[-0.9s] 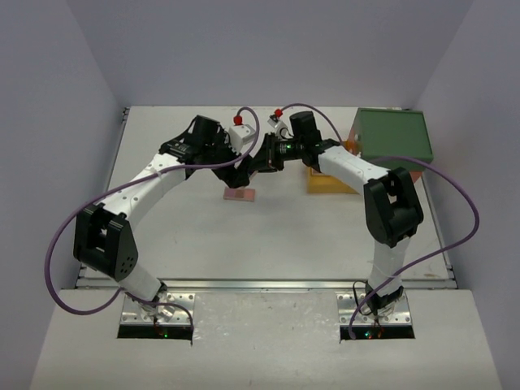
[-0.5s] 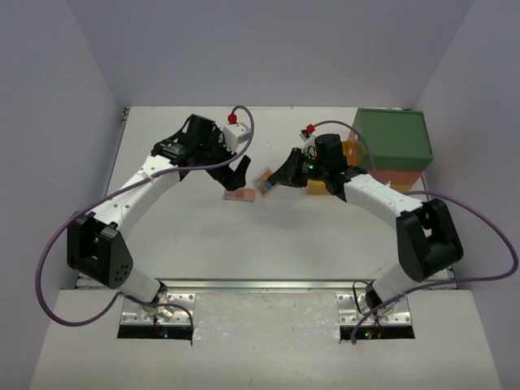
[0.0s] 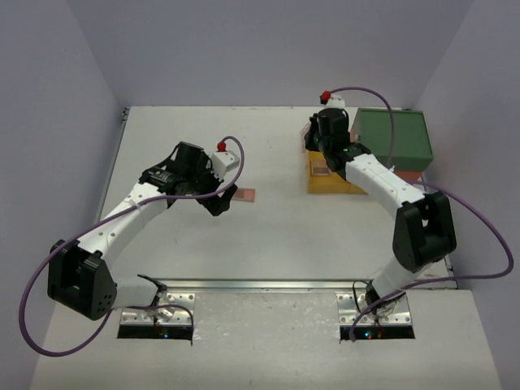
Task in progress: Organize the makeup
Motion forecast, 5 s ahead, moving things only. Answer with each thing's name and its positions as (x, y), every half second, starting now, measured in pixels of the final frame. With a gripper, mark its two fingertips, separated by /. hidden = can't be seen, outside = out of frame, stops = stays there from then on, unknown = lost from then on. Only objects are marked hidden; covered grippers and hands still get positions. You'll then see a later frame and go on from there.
clear multicolour eyeshadow palette: (309, 135) (321, 165) (321, 167) (320, 170) hidden hidden (320, 171) (320, 171) hidden (320, 171) (320, 171)
pink rectangular makeup palette: (240, 194) (240, 194) (240, 194) (240, 194) (240, 194) (240, 194) (240, 194) (240, 197) (263, 176) (320, 163) (327, 169)
robot's left gripper: (212, 187)/(229, 208) (211, 188)/(228, 209) (212, 189)/(228, 209) (215, 189)/(231, 209) (217, 186)/(232, 206) (190, 178)/(210, 193) (171, 186)/(193, 199) (171, 187)/(193, 200) (172, 187)/(194, 200) stops
robot's right gripper: (306, 136)/(308, 137) (322, 149)/(323, 149) (314, 162)/(315, 162) (314, 165)/(325, 166) (316, 154)/(335, 153) (248, 187)/(261, 168) (234, 200)/(244, 182) (236, 201)/(240, 192) (256, 180)/(265, 173) (323, 151)/(334, 151) (319, 169)/(331, 170)

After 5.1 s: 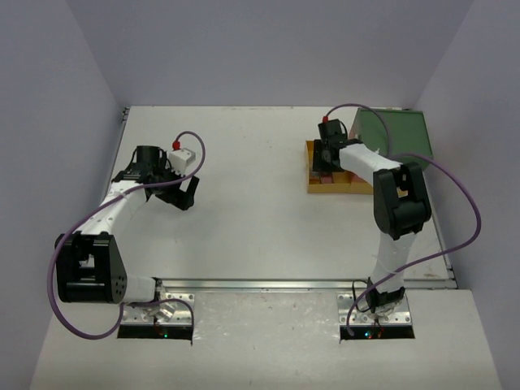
yellow drawer: (336, 167) (336, 167) (336, 167) (342, 167) (353, 167) (366, 167) (369, 167) (369, 167) (371, 167) (377, 167) (377, 167)
robot's left gripper: (172, 191)/(194, 204) (173, 191)/(194, 204) (164, 208)/(187, 221) (162, 211)/(185, 224) (162, 207)/(185, 221) (165, 204)/(187, 219) stops
robot's right gripper: (318, 169)/(331, 170) (315, 155)/(330, 154) (298, 170)/(311, 162) (313, 167)/(323, 157) (325, 170)/(333, 159) (340, 169)/(346, 158) (341, 160)/(345, 149) (330, 170)/(333, 157) (333, 177)/(336, 164) (343, 177)/(347, 164) (314, 172)/(320, 159)

